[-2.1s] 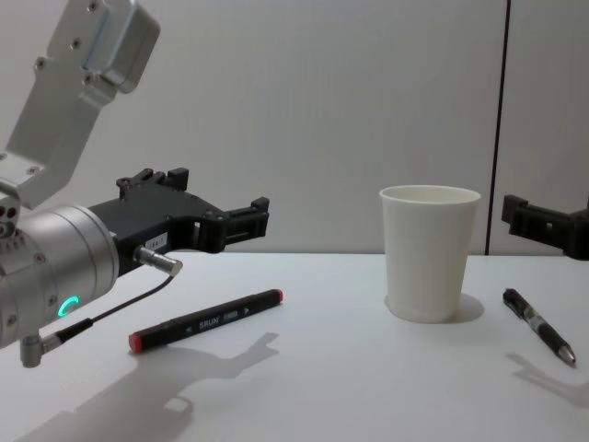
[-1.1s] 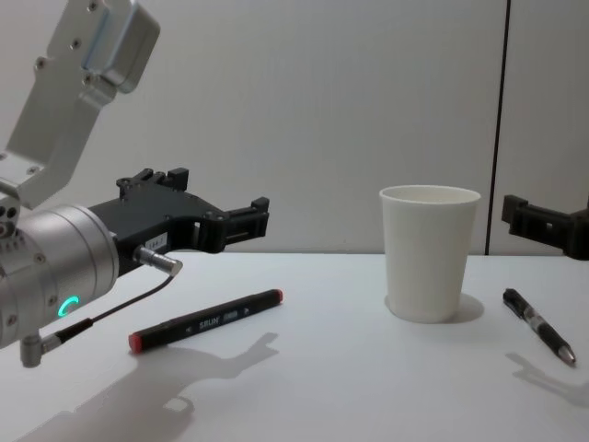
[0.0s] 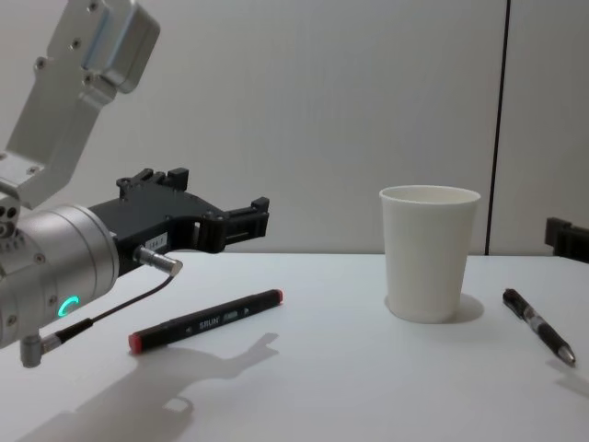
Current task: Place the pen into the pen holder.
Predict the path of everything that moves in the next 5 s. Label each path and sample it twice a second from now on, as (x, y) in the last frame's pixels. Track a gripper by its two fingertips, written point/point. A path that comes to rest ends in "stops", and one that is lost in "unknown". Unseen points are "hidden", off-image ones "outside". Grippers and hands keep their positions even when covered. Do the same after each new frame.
black ballpoint pen: (539, 326) (539, 326) (539, 326) (539, 326) (539, 326) (539, 326) (539, 326) (539, 326) (543, 326) (547, 314) (546, 283)
right gripper: (550, 231)/(587, 226) (552, 244)/(587, 239) (523, 266)/(587, 262) (496, 282)/(587, 279) (491, 289)/(583, 287) (486, 297)/(577, 296) (487, 306)/(574, 305) (496, 310)/(567, 308) (512, 311)/(549, 309) (523, 301)/(538, 298) (524, 271)/(538, 268)

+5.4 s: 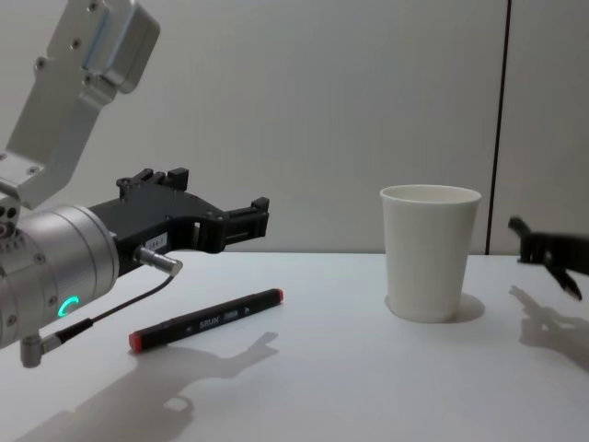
black ballpoint pen: (546, 258) (555, 176) (551, 92) (521, 82) (485, 91) (449, 100) (435, 138) (426, 183) (420, 214) (417, 223) (415, 230)
right gripper: (526, 248)/(538, 244) (536, 166)/(549, 162) (535, 80)/(547, 75) (504, 69)/(516, 63) (468, 77)/(480, 71) (431, 85)/(443, 79) (417, 95)/(435, 91) (409, 105)/(435, 103) (408, 110)/(446, 110) (419, 105)/(473, 108) (434, 102)/(502, 108)

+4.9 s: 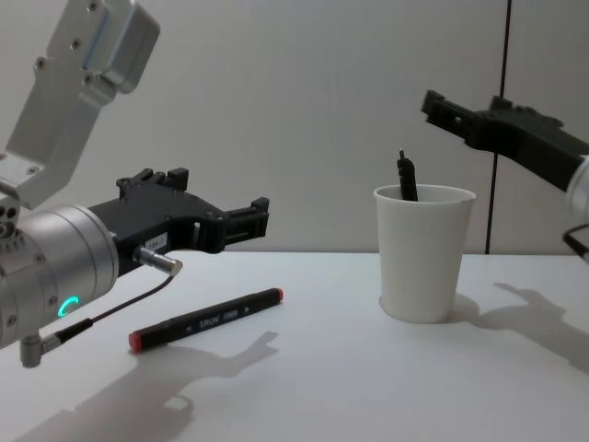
left gripper: (182, 179)/(263, 208) (182, 179)/(263, 208) (182, 179)/(263, 208) (182, 179)/(263, 208) (182, 179)/(263, 208) (183, 179)/(264, 209) (173, 186)/(251, 216) (154, 206)/(227, 237) (145, 237)/(209, 267) (145, 264)/(201, 295) (145, 285)/(197, 316)
right gripper: (428, 101)/(495, 107) (460, 105)/(532, 112) (478, 142)/(554, 143) (495, 179)/(575, 174) (505, 204)/(587, 195) (508, 208)/(587, 200) stops

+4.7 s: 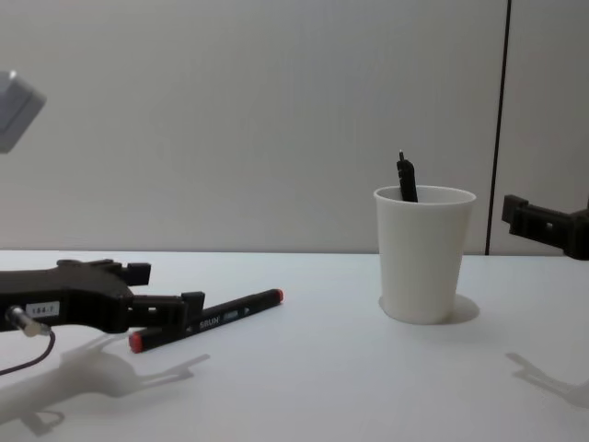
black marker with red ends: (206, 320) (206, 320) (206, 320) (206, 320) (206, 320) (206, 320) (206, 320) (206, 319) (211, 294) (223, 220) (278, 144)
left gripper: (145, 274)/(199, 305) (145, 293)/(196, 323) (148, 308)/(197, 335) (148, 312)/(197, 337) (151, 313)/(192, 335) (156, 314)/(191, 335) (166, 316)/(188, 331) (171, 317)/(185, 327) (176, 296)/(188, 305) (188, 224)/(201, 232) (235, 156)/(250, 164)

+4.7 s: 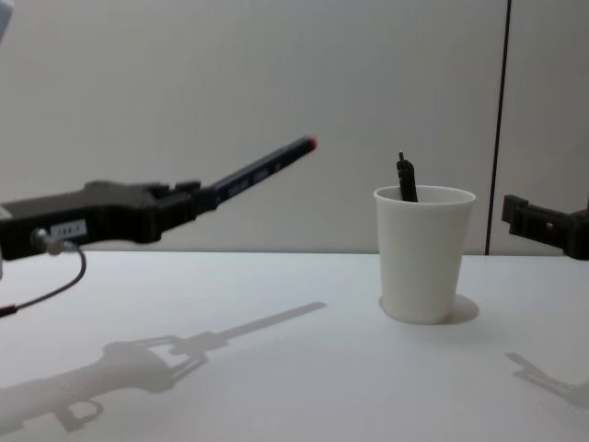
black marker with red ends: (233, 184) (308, 118) (388, 106) (424, 123) (431, 130) stops
left gripper: (197, 192)/(212, 200) (260, 132)/(276, 140) (332, 123)/(348, 133) (366, 139)/(382, 151) (374, 144)/(389, 157) stops
right gripper: (508, 208)/(587, 200) (508, 208)/(587, 200) (508, 208)/(587, 200) (508, 208)/(587, 200) (508, 208)/(587, 200) (508, 208)/(587, 200) (517, 194)/(587, 200) (526, 180)/(587, 200) (522, 157)/(569, 200) (496, 130)/(527, 191) (473, 95)/(489, 167)

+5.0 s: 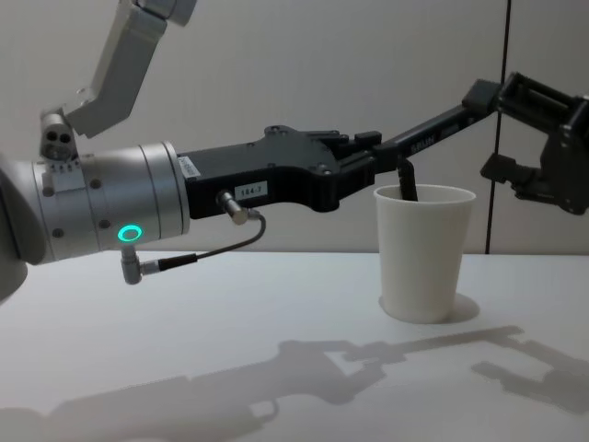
black marker with red ends: (433, 132) (433, 132) (433, 132) (433, 132) (433, 130) (433, 127) (433, 125) (433, 126) (436, 124) (465, 111) (506, 85)
left gripper: (377, 145)/(393, 158) (377, 145)/(393, 158) (377, 145)/(393, 158) (377, 145)/(393, 158) (377, 145)/(393, 158) (377, 145)/(393, 158) (377, 145)/(393, 158) (368, 138)/(406, 165) (360, 134)/(416, 170) stops
right gripper: (473, 95)/(489, 167) (472, 69)/(482, 149) (465, 55)/(474, 141) (464, 53)/(475, 139) (463, 66)/(472, 130) (462, 78)/(469, 121) (461, 90)/(466, 112) (461, 90)/(466, 112) (466, 87)/(470, 109) (495, 68)/(500, 88) (530, 44)/(537, 60)

